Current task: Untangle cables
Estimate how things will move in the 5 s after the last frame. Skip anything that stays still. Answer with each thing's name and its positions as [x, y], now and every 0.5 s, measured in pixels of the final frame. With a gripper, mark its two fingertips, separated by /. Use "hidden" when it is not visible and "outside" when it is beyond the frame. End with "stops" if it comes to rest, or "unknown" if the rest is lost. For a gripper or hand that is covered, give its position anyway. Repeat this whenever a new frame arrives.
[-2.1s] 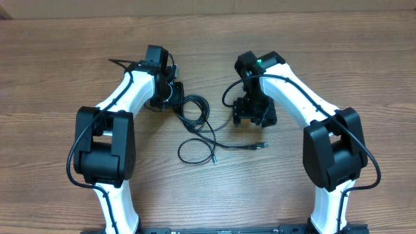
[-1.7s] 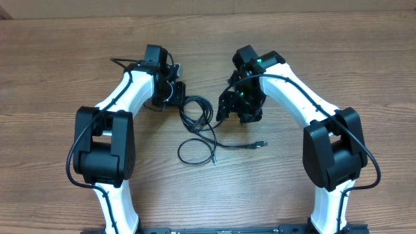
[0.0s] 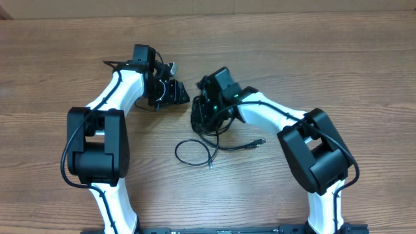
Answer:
robot's left gripper: [176, 102]/[188, 100] [180, 103]/[190, 100] [169, 105]/[180, 101] [169, 104]/[179, 101] [178, 103]/[187, 101] [186, 111]/[195, 109] [187, 119]/[196, 119] [176, 117]/[188, 115] [171, 119]/[182, 116] [186, 125]/[196, 122] [192, 126]/[202, 123]
robot's right gripper: [195, 116]/[195, 116] [196, 109]/[200, 110] [188, 110]/[195, 110] [193, 110]/[197, 109] [197, 103]/[197, 103] [200, 103]/[200, 103] [199, 105]/[201, 105] [195, 119]/[203, 120] [200, 123]/[202, 123] [199, 122]/[204, 123] [205, 124]/[210, 124]

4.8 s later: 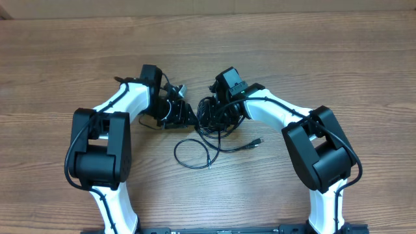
black USB cable 2: [214, 124] [214, 124] [214, 124] [216, 124] [218, 124] [219, 124] [221, 123] [223, 122] [223, 121] [220, 118] [217, 121]
robot's left gripper: [188, 126]/[198, 124] [191, 126]/[200, 124] [187, 124]/[197, 123] [185, 122]/[196, 120] [186, 121]/[200, 119] [188, 120]/[202, 118] [188, 121]/[204, 119] [200, 134]/[211, 130] [164, 127]/[179, 123] [181, 106]/[201, 104] [172, 110]/[189, 104]
robot's right gripper: [204, 122]/[209, 123] [204, 125]/[210, 125] [203, 125]/[209, 125] [208, 124]/[212, 124] [210, 123]/[213, 123] [212, 121]/[216, 121] [214, 120]/[217, 120] [216, 120]/[219, 120] [216, 106]/[216, 106] [213, 101]/[213, 101] [209, 111]/[215, 112]

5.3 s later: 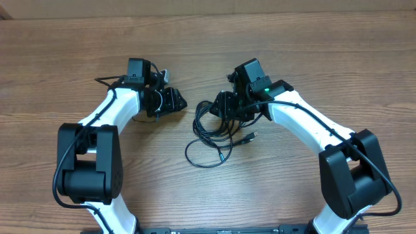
robot's left gripper: [175, 109]/[186, 105] [195, 108]/[203, 107] [196, 110]/[202, 110] [202, 109]/[202, 109] [210, 110]/[210, 110] stops
robot's right gripper: [213, 111]/[226, 114] [230, 89]/[237, 92] [228, 88]/[239, 93] [230, 90]/[233, 92] [234, 98]/[236, 99] [216, 115]/[218, 116] [229, 90]/[229, 90] [228, 103]/[228, 103] [226, 97]/[226, 97] [225, 103]/[225, 103] [222, 100]/[222, 100]

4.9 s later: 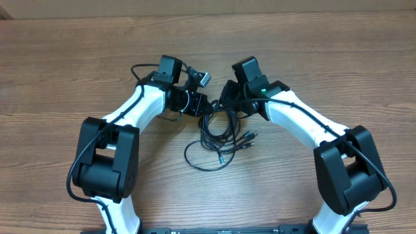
robot's right gripper: [224, 99]/[224, 99] [221, 106]/[221, 106] [218, 106]/[219, 106] [222, 102]/[222, 102] [220, 105]/[220, 105] [219, 103]/[219, 103] [216, 121]/[216, 121] [237, 110]/[237, 110] [244, 106]/[244, 106] [236, 109]/[236, 109] [241, 102]/[241, 102]

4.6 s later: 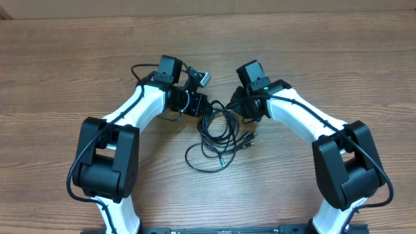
black USB cable 1: [218, 133] [217, 133] [217, 133] [216, 132] [210, 121] [210, 111] [227, 101] [256, 112] [261, 114] stops
black USB cable 2: [220, 130] [220, 130] [220, 130] [219, 129] [212, 118] [212, 109] [229, 101] [259, 110] [265, 112] stops
black USB cable 3: [218, 140] [217, 140] [217, 140] [216, 139] [211, 130] [213, 121] [240, 112] [275, 112] [281, 112] stops
robot's left gripper: [212, 109]/[212, 109] [212, 109]/[212, 109] [212, 109]/[212, 110] [212, 109]/[212, 109] [197, 96]/[197, 96] [200, 89]/[200, 89] [200, 90]/[200, 90] [164, 87]/[164, 87] [171, 99]/[178, 96] [204, 108]/[219, 107] [225, 112]/[239, 111]
robot's right gripper: [239, 108]/[239, 108] [238, 104]/[238, 104] [224, 113]/[224, 113] [215, 126]/[215, 126] [206, 111]/[206, 111] [203, 102]/[204, 103] [242, 100]/[252, 102] [291, 101]/[305, 106] [278, 102]/[295, 109] [261, 103]/[278, 111] [266, 102]/[285, 111]

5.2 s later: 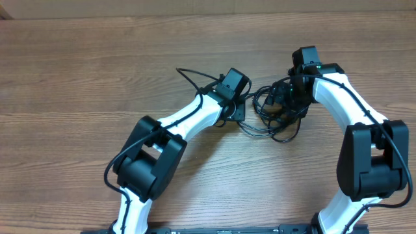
black USB cable 1: [261, 114] [254, 114] [254, 104] [242, 93] [199, 102] [186, 119] [201, 131] stops
black USB cable 2: [265, 112] [259, 113] [259, 104] [254, 94] [250, 98] [248, 101] stops
black USB cable 3: [281, 112] [278, 115] [279, 111] [280, 101] [283, 96] [284, 92] [281, 92] [280, 92] stops
robot's left gripper: [226, 111]/[239, 111] [220, 108]/[220, 108] [223, 91]/[224, 91] [206, 60]/[206, 60] [138, 39]/[138, 39] [132, 43]/[134, 43] [151, 59]/[177, 54] [210, 69]/[228, 70] [223, 91]/[239, 93] [192, 90]/[218, 90] [183, 89]/[197, 88]
robot's right gripper: [267, 103]/[287, 111] [266, 104]/[286, 111] [274, 107]/[297, 111] [284, 106]/[312, 110] [301, 105]/[330, 114] [292, 105]/[319, 115] [278, 97]/[293, 103] [291, 91]/[309, 100] [274, 107]/[292, 115] [235, 133]/[254, 135] [270, 86]/[285, 90]

